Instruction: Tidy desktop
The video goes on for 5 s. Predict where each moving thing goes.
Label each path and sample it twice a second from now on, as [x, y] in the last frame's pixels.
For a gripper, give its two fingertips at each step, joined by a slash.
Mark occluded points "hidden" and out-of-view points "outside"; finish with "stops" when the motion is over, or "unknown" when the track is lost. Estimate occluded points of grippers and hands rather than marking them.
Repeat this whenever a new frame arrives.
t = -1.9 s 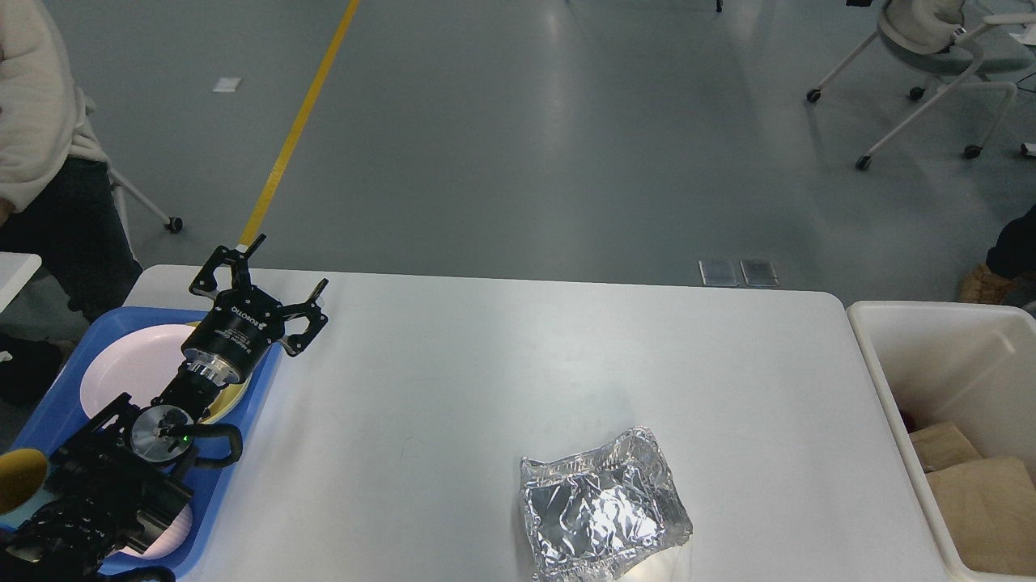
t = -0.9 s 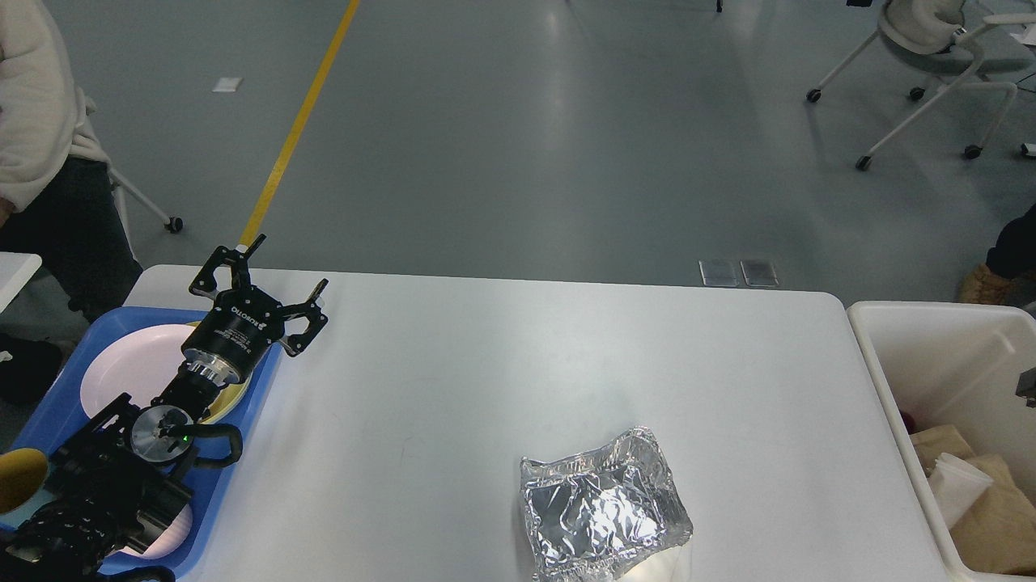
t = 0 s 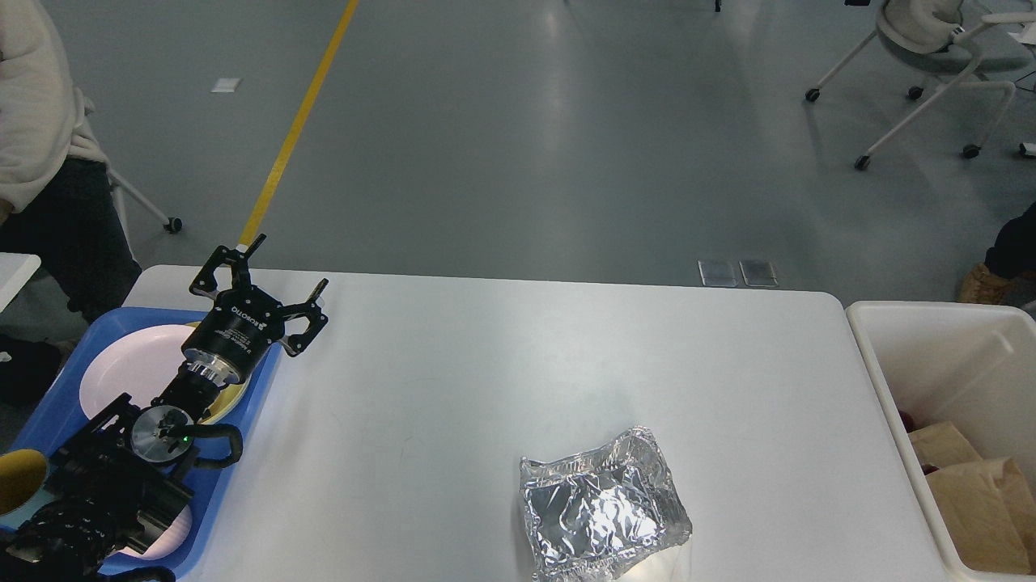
crumpled aluminum foil tray: [604, 508] [604, 508] [604, 508] [604, 508] [604, 508] [604, 508] [604, 508] [604, 508] [603, 502] [605, 457] [649, 351]
robot's right gripper: outside [989, 182]/outside [892, 187]/[964, 220] [740, 220]/[804, 240] [633, 408]/[695, 414] [646, 447]/[705, 459] [672, 476]/[729, 495] [656, 478]/[711, 499] [661, 497]/[677, 504] [669, 510]/[669, 510] [717, 411]/[717, 411]

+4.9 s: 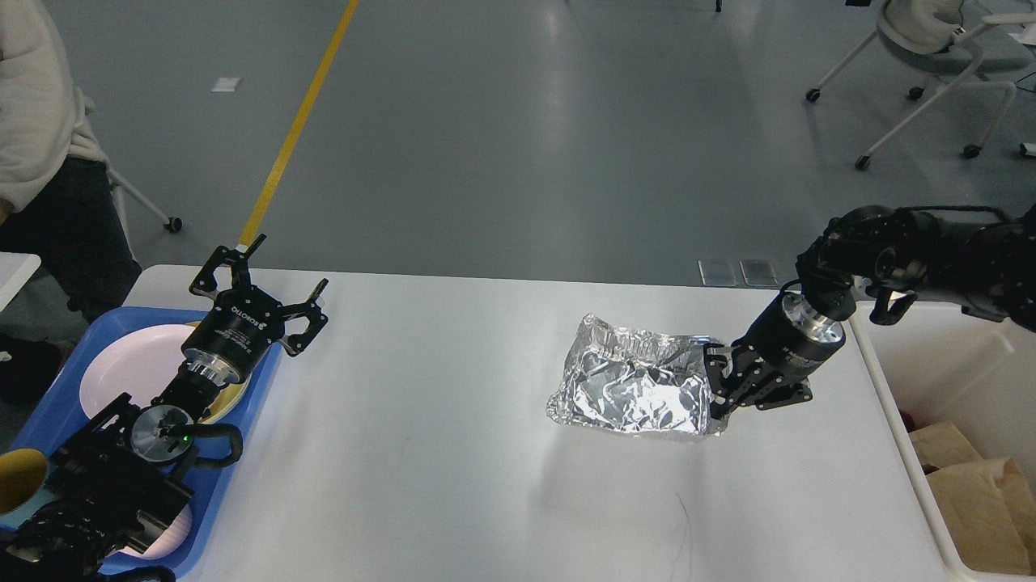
crumpled aluminum foil tray: [638, 380] [719, 178] [885, 154] [977, 297] [994, 341] [969, 379] [932, 419] stops
robot's right gripper: [707, 434]/[707, 434] [795, 210]/[795, 210] [948, 185]/[948, 185] outside outside outside outside outside [1033, 301]/outside [1009, 144]/outside [910, 23]/[925, 90]

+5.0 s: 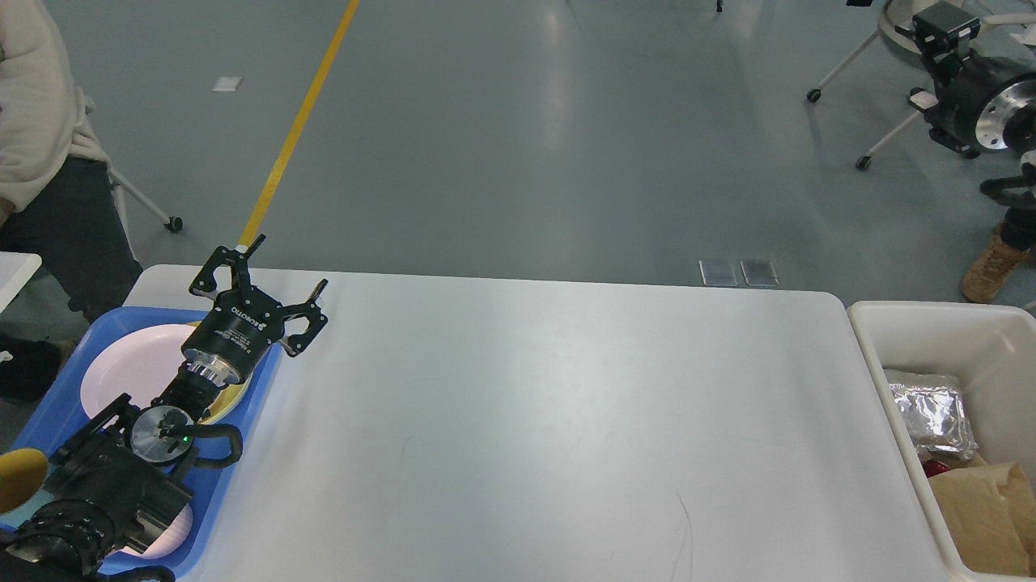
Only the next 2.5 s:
robot's right gripper: [911, 25]/[927, 91] outside/[751, 62] [589, 95]/[588, 161] [614, 101]/[592, 167] [603, 171]/[575, 230] [658, 205]/[626, 260]

